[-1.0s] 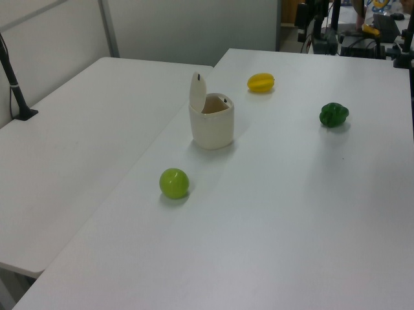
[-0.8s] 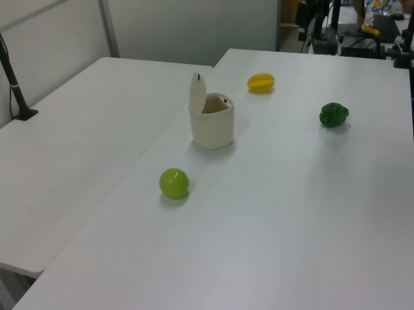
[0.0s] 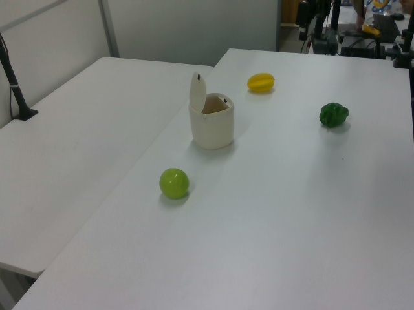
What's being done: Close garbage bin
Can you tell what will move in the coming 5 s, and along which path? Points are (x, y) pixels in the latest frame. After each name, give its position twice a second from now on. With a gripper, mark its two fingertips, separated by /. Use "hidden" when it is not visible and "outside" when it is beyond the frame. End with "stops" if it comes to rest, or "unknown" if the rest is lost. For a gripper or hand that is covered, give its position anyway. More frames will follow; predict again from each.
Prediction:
white garbage bin lid: (198, 92) (198, 92) (198, 92) (198, 92) (198, 92) (198, 92) (198, 92) (198, 93) (205, 95) (210, 100) (211, 103)
gripper: (318, 33)/(303, 41) (311, 37)/(298, 45) (296, 39)/(288, 45) (271, 39)/(271, 39) (232, 44)/(232, 44) (205, 50)/(205, 50) (190, 61)/(190, 61) (189, 71)/(189, 72) (208, 78)/(208, 78) (218, 87)/(218, 87) (222, 99)/(222, 99)

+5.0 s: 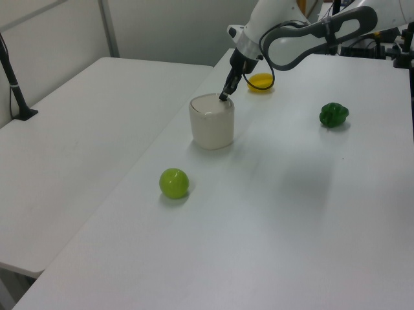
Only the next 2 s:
gripper: (222, 99)/(222, 99) (222, 97)/(222, 97) (254, 76)/(253, 77) (296, 52)/(291, 56) (319, 32)/(306, 39)

